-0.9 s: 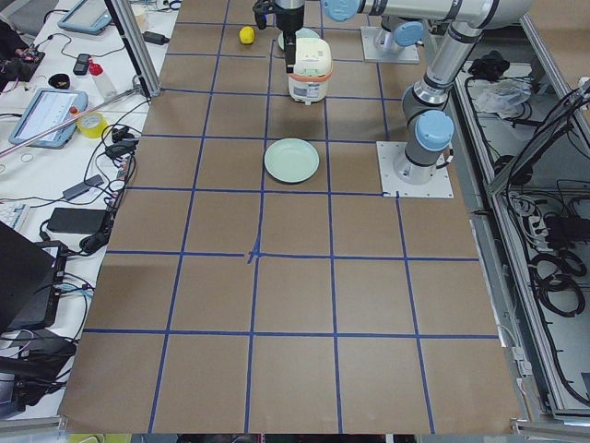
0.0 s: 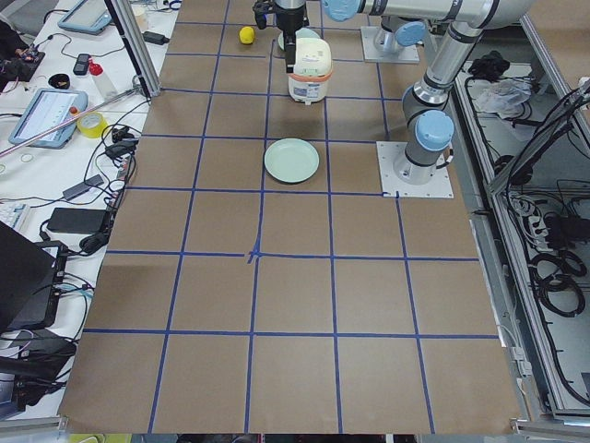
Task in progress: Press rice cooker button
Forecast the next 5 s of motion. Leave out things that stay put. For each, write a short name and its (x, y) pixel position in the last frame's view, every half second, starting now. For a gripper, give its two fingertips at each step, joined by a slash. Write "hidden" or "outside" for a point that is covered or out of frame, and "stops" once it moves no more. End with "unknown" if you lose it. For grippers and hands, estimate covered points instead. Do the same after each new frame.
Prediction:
right gripper: (307, 26)/(307, 24) (308, 31)/(308, 29) (308, 36)/(308, 34) (309, 37)/(309, 35) (308, 33)/(308, 32) (307, 30)/(307, 28) (303, 26)/(303, 24) (300, 23)/(300, 21) stops

